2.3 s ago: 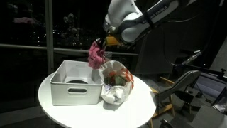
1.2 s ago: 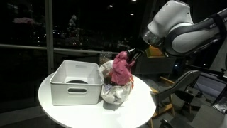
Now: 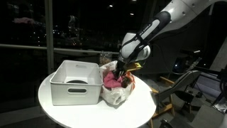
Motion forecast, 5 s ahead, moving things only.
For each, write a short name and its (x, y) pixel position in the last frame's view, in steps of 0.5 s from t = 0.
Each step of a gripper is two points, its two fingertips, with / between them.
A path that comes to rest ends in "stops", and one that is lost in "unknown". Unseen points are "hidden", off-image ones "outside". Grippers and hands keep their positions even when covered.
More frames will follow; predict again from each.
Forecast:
black bowl: (77, 87) (77, 87) (77, 87) (77, 87) (77, 87) (77, 87) (77, 87) (76, 87) (74, 87) (71, 84) (71, 79)
gripper: (117, 80)/(116, 81) (118, 81)/(115, 82) (122, 72)/(115, 74) (113, 61)/(104, 63) (97, 64)/(85, 65) (93, 77)/(82, 78) (92, 86)/(79, 87) (90, 90)/(81, 91) (86, 90)/(83, 90) (82, 87)/(81, 87) (82, 80)/(82, 80)

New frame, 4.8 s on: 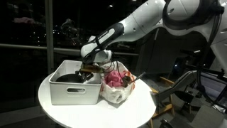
black bowl: (69, 81) (74, 74) (80, 67) (89, 61) (105, 63) (116, 71) (119, 79) (114, 79) (111, 79) (110, 78) (110, 78)
gripper: (82, 84)/(81, 84) (84, 73)/(83, 72) (88, 67)/(87, 66) (99, 65)/(99, 65) (115, 65)/(114, 65) (128, 76)/(127, 75) (129, 81)/(129, 81) (123, 80)/(122, 80) (117, 83)/(116, 83) (122, 83)/(116, 82) (128, 78)/(117, 76)

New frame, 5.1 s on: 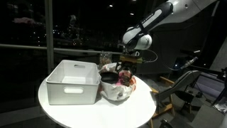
black bowl: (110, 78) (110, 78) (110, 78) (111, 78) (110, 79) (110, 78) (110, 78) (110, 79) (110, 79) (112, 82) (113, 84)
gripper: (130, 79)/(119, 77) (130, 84)/(118, 82) (129, 91)/(117, 90) (128, 91)/(122, 91) (131, 89)/(130, 89) (134, 78)/(132, 78) (129, 78)/(121, 77) (124, 83)/(112, 81) (126, 86)/(113, 85) (129, 90)/(119, 90) (125, 89)/(123, 89)

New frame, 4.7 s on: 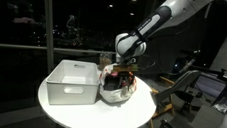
black bowl: (113, 84) (113, 84) (114, 81) (114, 78) (112, 81) (110, 83) (109, 85) stops
gripper: (129, 90)/(121, 90) (124, 88)/(123, 88) (124, 84)/(123, 84) (127, 73)/(126, 73) (129, 67)/(127, 67) (131, 66)/(121, 66) (127, 70)/(115, 70) (121, 80)/(110, 83) (114, 82)/(106, 88) (111, 88)/(106, 95) (108, 98)/(104, 101)

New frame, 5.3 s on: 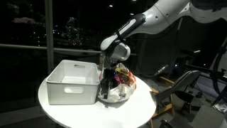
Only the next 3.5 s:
gripper: (108, 98)/(106, 99) (106, 99)/(106, 99) (106, 85)/(106, 85) (107, 68)/(107, 67) (110, 58)/(110, 58) (105, 68)/(105, 68) (109, 66)/(104, 65) (124, 61)/(116, 61)

